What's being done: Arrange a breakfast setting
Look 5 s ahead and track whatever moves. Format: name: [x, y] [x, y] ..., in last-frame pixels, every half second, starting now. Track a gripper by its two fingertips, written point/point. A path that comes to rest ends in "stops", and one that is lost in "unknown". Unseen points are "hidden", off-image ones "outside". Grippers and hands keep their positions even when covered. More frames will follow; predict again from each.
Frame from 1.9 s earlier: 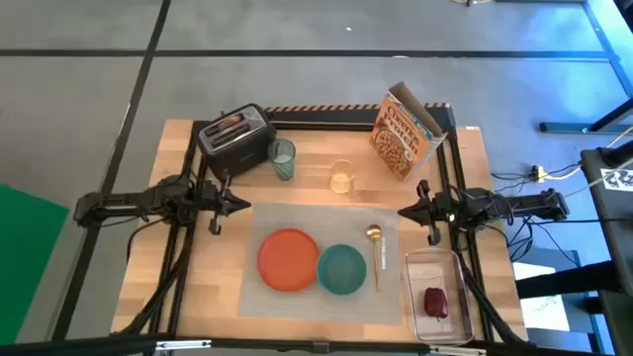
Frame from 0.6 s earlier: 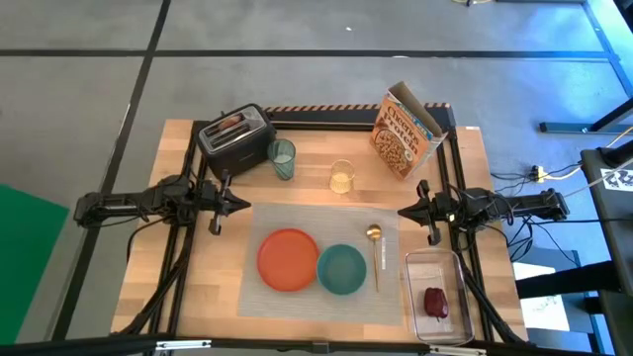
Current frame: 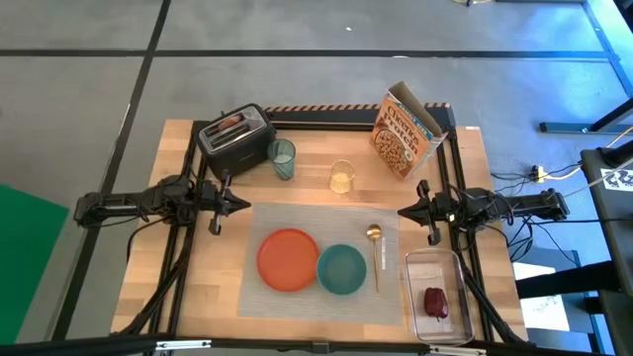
orange Cheerios cereal box: [407, 132] [407, 132] [407, 132] [407, 132] [407, 132] [407, 132] [407, 132] [404, 130] [401, 109] [383, 102] [354, 111]
robot's left gripper: [251, 206]/[251, 206] [251, 206]/[251, 206] [252, 187]/[252, 187] [240, 164]/[240, 164] [220, 138]/[220, 138] [243, 138]/[244, 138] [255, 125]/[261, 132] [274, 134]/[279, 142] [274, 128]/[280, 140] [302, 117]/[306, 138] [304, 102]/[313, 125]
robot's right gripper: [398, 214]/[398, 214] [418, 181]/[418, 181] [429, 172]/[429, 172] [433, 156]/[433, 156] [452, 130]/[460, 119] [421, 155]/[438, 147] [422, 150]/[439, 146] [415, 145]/[424, 143] [420, 120]/[421, 120] [399, 117]/[399, 117] [381, 118]/[381, 118]

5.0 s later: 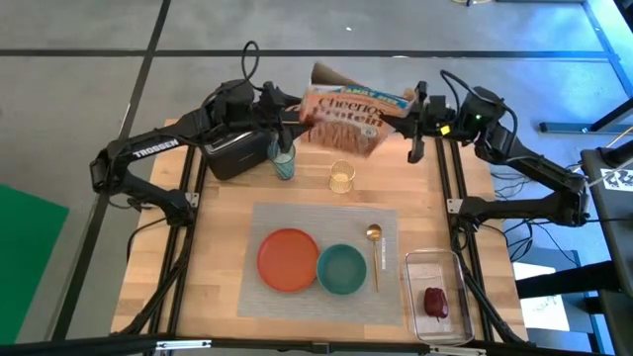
orange Cheerios cereal box: [354, 111] [349, 113] [343, 121] [300, 146] [276, 205] [286, 213] [293, 214] [300, 215] [301, 213] stops
robot's left gripper: [304, 102]/[313, 125] [315, 119]/[316, 141] [313, 135]/[313, 144] [269, 147]/[268, 156] [244, 185]/[240, 193] [269, 188]/[264, 193] [285, 186]/[278, 190] [293, 190]/[286, 194] [297, 188]/[289, 190] [302, 189]/[295, 190] [306, 189]/[299, 190]
robot's right gripper: [381, 118]/[381, 118] [379, 117]/[379, 117] [374, 118]/[373, 116] [406, 105]/[408, 83] [399, 96]/[407, 79] [395, 114]/[408, 103] [399, 120]/[411, 109] [406, 122]/[418, 111] [404, 125]/[414, 114] stops

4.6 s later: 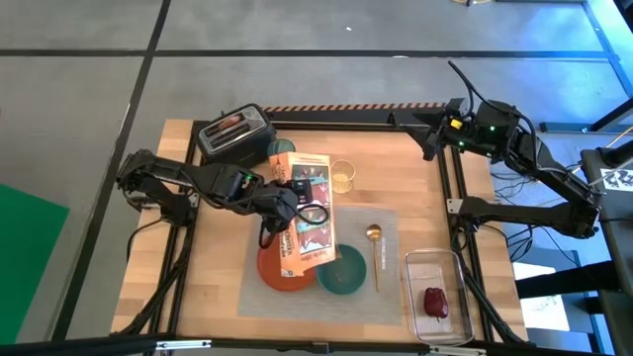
orange Cheerios cereal box: [303, 213] [306, 211] [309, 209] [311, 209] [312, 209] [312, 209] [312, 210] [312, 211] [313, 213] [313, 214] [324, 220]

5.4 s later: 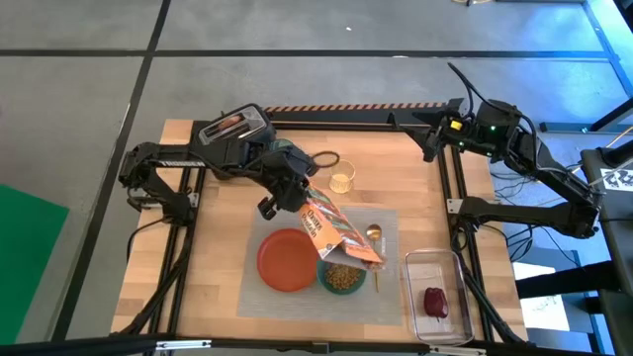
orange Cheerios cereal box: [334, 224] [353, 169] [364, 115] [364, 85] [366, 90] [369, 94] [378, 105] [400, 126] [409, 134] stops
robot's left gripper: [310, 196]/[305, 202] [327, 174]/[324, 182] [330, 113]/[330, 121] [325, 84]/[324, 90] [327, 102]/[326, 108] [327, 101]/[327, 108] [303, 91]/[308, 103] [298, 98]/[302, 111] [296, 105]/[302, 117] [291, 123]/[298, 137] [280, 122]/[289, 135]
robot's right gripper: [403, 127]/[412, 114] [458, 105]/[455, 83] [471, 104]/[469, 80] [438, 101]/[440, 81] [411, 102]/[407, 82] [398, 92]/[398, 91] [412, 88]/[413, 88] [414, 127]/[414, 127] [420, 135]/[423, 133] [422, 130]/[434, 123] [436, 115]/[449, 107]

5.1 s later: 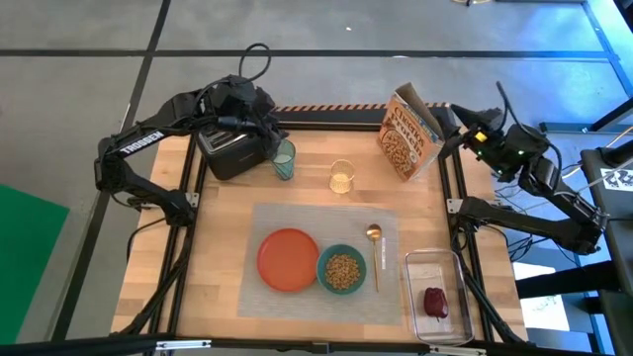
slice of toast: hidden [230, 125] hidden [230, 125] [230, 123] [229, 120] [229, 116] [245, 132] [266, 151] [283, 216] [280, 240]
robot's left gripper: [279, 121]/[288, 134] [248, 107]/[258, 119] [232, 111]/[241, 121] [223, 116]/[232, 124] [220, 120]/[228, 127] [223, 122]/[226, 125] [225, 117]/[225, 117] [231, 109]/[232, 109] [256, 146]/[256, 147] [275, 210]/[274, 211] [272, 236]/[272, 237]
robot's right gripper: [436, 115]/[449, 106] [418, 112]/[422, 98] [389, 111]/[389, 104] stops

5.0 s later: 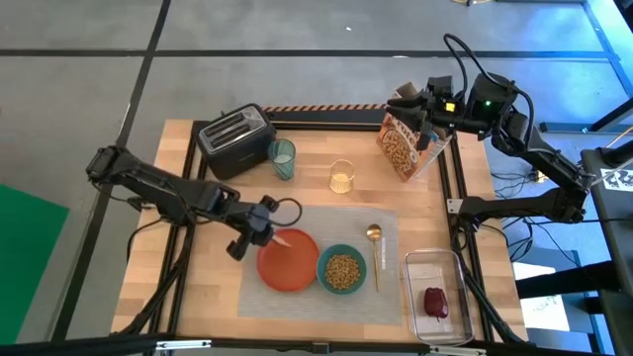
slice of toast: [280, 240] [279, 252] [278, 264] stops
dark red apple: [435, 303] [435, 303] [435, 303] [435, 303] [435, 303] [435, 303] hidden hidden hidden hidden [416, 270]
robot's left gripper: [272, 236]/[272, 237] [272, 237]/[271, 238] [276, 233]/[272, 240] [289, 195]/[289, 204] [310, 148]/[313, 156] [309, 137]/[312, 144] [308, 140]/[311, 148] [308, 141]/[310, 149] [307, 142]/[310, 149] [309, 146]/[311, 154] [311, 156]/[312, 163]
robot's right gripper: [387, 108]/[388, 103] [387, 109]/[388, 104] [388, 110]/[388, 106] [386, 159]/[387, 155] [408, 235]/[416, 228] [413, 295]/[435, 293] [428, 296]/[449, 291] [427, 306]/[447, 298] [420, 310]/[440, 303] [425, 304]/[441, 298] [408, 267]/[423, 264]

